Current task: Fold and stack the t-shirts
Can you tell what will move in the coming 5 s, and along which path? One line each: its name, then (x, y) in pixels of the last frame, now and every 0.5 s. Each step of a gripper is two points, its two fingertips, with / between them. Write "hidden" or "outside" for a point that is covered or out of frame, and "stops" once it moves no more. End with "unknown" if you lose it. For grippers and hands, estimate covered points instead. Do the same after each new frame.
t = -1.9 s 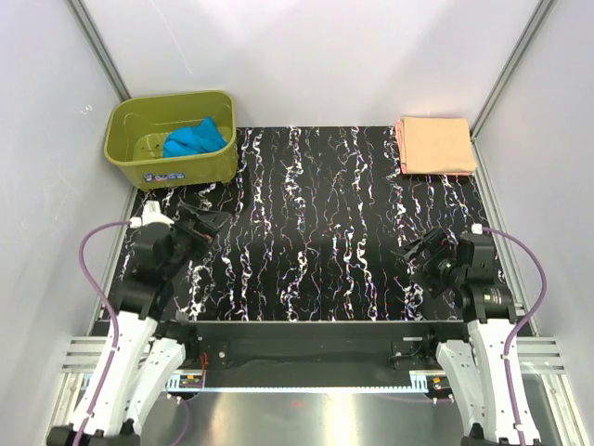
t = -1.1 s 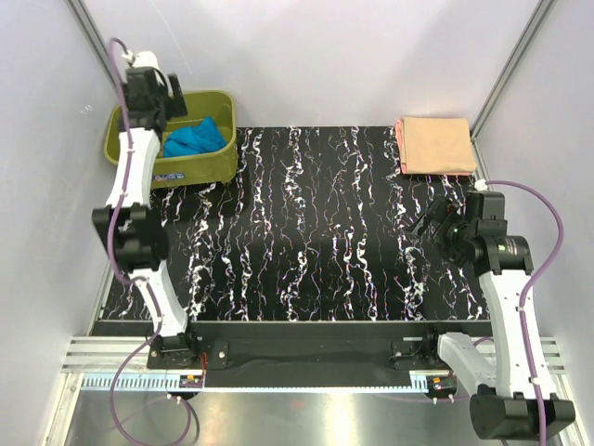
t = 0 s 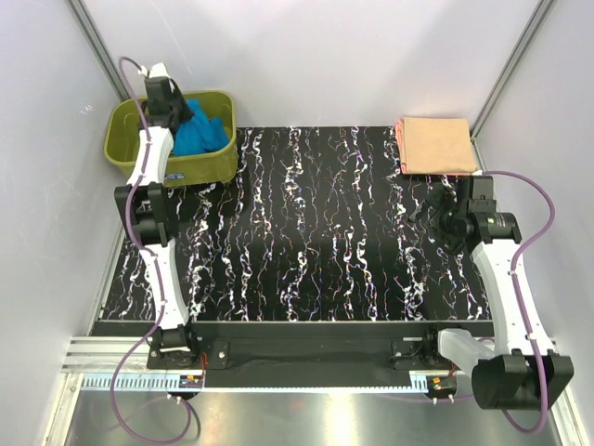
blue t-shirt: (196, 131) (220, 87) (267, 220) (288, 299) (287, 297) (284, 288) (250, 217) (342, 218) (349, 219) stops
robot's left gripper: (188, 109)/(188, 109) outside (216, 189)/(237, 181) (227, 282)/(249, 273) (247, 308)/(271, 299) (258, 287)/(258, 287) (210, 221)/(210, 221) (297, 248)/(321, 250) (269, 247)/(287, 243) (280, 266)/(298, 261) (288, 255)/(289, 255)
robot's right gripper: (410, 220)/(435, 240) (401, 231)/(425, 251) (375, 242)/(396, 258) (327, 270)/(338, 274) (310, 304)/(335, 303) (332, 296)/(332, 296) (314, 165)/(314, 165) (369, 139)/(396, 142) (359, 242)/(365, 243) (359, 286)/(371, 290) (365, 293)/(365, 293)

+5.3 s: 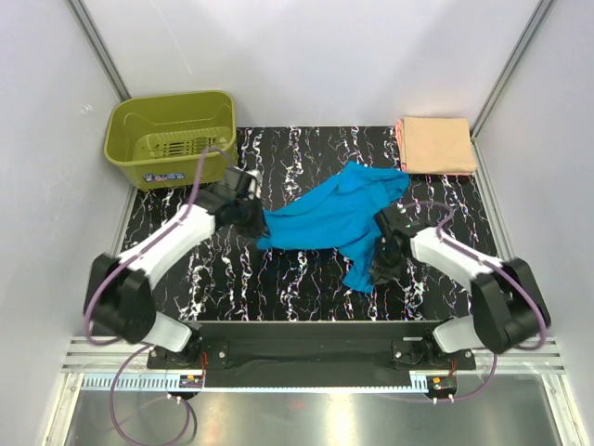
blue t-shirt: (345, 216) (316, 217) (316, 218) (311, 229) (306, 240) (304, 245) (304, 245) (304, 245) (304, 245) (301, 243) (294, 242)
robot's left gripper: (267, 234)/(268, 234) (222, 188)/(224, 188) (229, 204)/(229, 204) (211, 223)/(212, 223) (221, 219)/(246, 215) (221, 284)/(233, 278) (216, 276)/(228, 268) (215, 278)/(225, 271) (222, 274)/(222, 274) (211, 265)/(211, 265) (201, 258)/(201, 258)
robot's right gripper: (371, 282)/(371, 282) (396, 186)/(396, 186) (412, 219)/(412, 219) (415, 237)/(415, 237) (396, 241)/(396, 241) (391, 247)/(391, 247) (390, 248)/(390, 248) (390, 249)/(390, 249) (386, 252)/(386, 252) (357, 273)/(357, 273) (360, 282)/(370, 285)

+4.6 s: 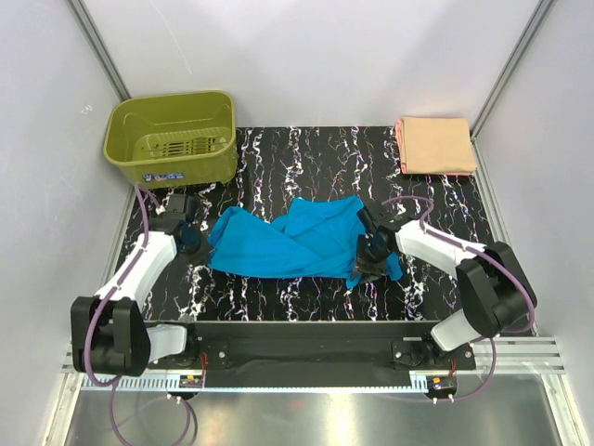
blue t-shirt: (299, 242) (292, 242) (297, 244) (299, 244) (301, 244) (303, 244) (303, 244) (303, 244) (303, 244) (305, 244) (312, 234)
robot's left gripper: (207, 261)/(207, 261) (203, 259)/(203, 259) (210, 258)/(210, 258) (213, 258)/(213, 258) (217, 257)/(217, 257) (219, 254)/(219, 254) (221, 254)/(221, 254) (221, 254)/(221, 254) (222, 256)/(222, 256) (222, 257)/(222, 257) (210, 234)/(210, 234)
robot's right gripper: (352, 278)/(360, 281) (363, 286)/(369, 288) (375, 258)/(385, 264) (374, 235)/(390, 244) (361, 220)/(366, 224) (344, 208)/(354, 210) (349, 214)/(355, 213) (347, 217)/(353, 216) (345, 218)/(352, 216) (359, 213)/(359, 213) (401, 176)/(401, 176)

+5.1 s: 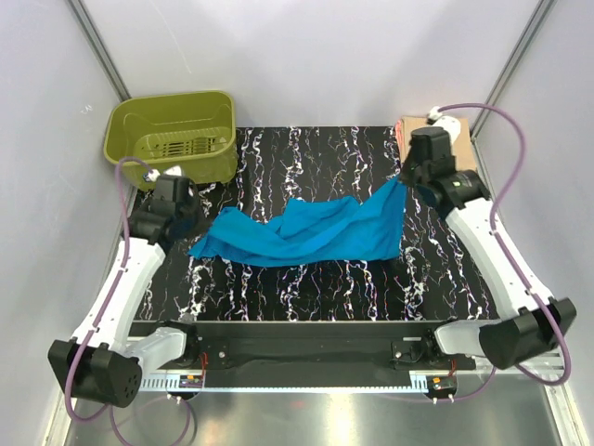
blue t-shirt: (314, 230) (305, 191) (299, 156) (302, 137) (311, 171) (311, 212) (311, 253) (309, 241) (306, 248) (305, 254) (304, 255)
robot's left gripper: (207, 225)/(207, 225) (190, 164)/(190, 164) (166, 95)/(166, 95) (160, 85)/(160, 85) (116, 158)/(116, 158) (142, 144)/(142, 144) (194, 191)/(194, 191) (202, 186)/(202, 186) (199, 199)/(199, 199) (199, 204)/(199, 204) (199, 206)/(199, 206)
robot's right gripper: (409, 171)/(409, 171) (450, 109)/(450, 109) (441, 54)/(441, 54) (450, 43)/(450, 43) (553, 93)/(553, 93) (470, 72)/(470, 72) (382, 129)/(382, 129) (375, 132)/(375, 132) (389, 163)/(389, 163) (396, 193)/(396, 193) (398, 212)/(398, 212)

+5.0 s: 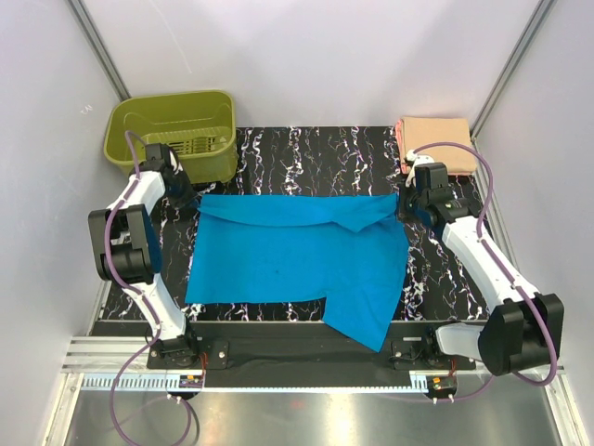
robot's left gripper: (199, 206)/(199, 206) (191, 225)/(205, 217) (186, 212)/(200, 204) (217, 225)/(231, 221) (219, 216)/(231, 213) (217, 216)/(229, 213) (214, 220)/(227, 217) (207, 226)/(223, 222) (220, 222)/(233, 219) (234, 232)/(247, 230) (233, 232)/(247, 230)
robot's right gripper: (398, 212)/(398, 212) (397, 218)/(397, 218) (397, 223)/(397, 223) (381, 234)/(400, 240) (398, 198)/(409, 204) (390, 195)/(398, 200) (399, 191)/(399, 191) (400, 189)/(413, 196) (383, 215)/(394, 222) (353, 237)/(364, 246) (354, 230)/(358, 235)

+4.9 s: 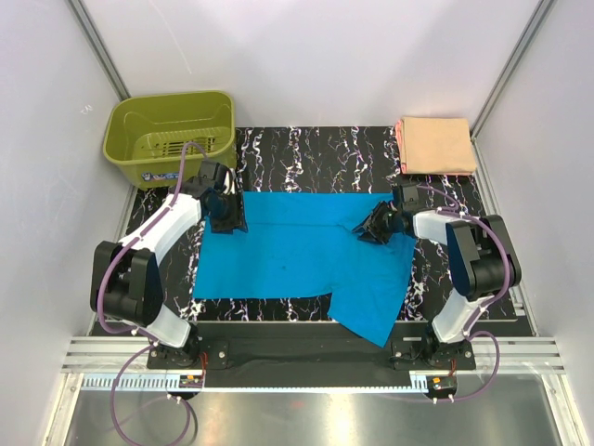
robot's left gripper: (233, 232)/(247, 230) (233, 231)/(247, 229) (233, 231)/(247, 229) (233, 231)/(247, 230) (233, 236)/(247, 234) (234, 242)/(248, 240) (292, 226)/(304, 226) (334, 211)/(347, 209) (335, 227)/(349, 232) stops
robot's right gripper: (354, 231)/(359, 237) (351, 212)/(356, 217) (350, 212)/(359, 221) (357, 217)/(357, 217) (347, 230)/(347, 230) (336, 227)/(343, 240) (390, 213)/(390, 213) (385, 210)/(394, 216) (385, 223)/(395, 229) (386, 228)/(394, 233) (388, 230)/(395, 235)

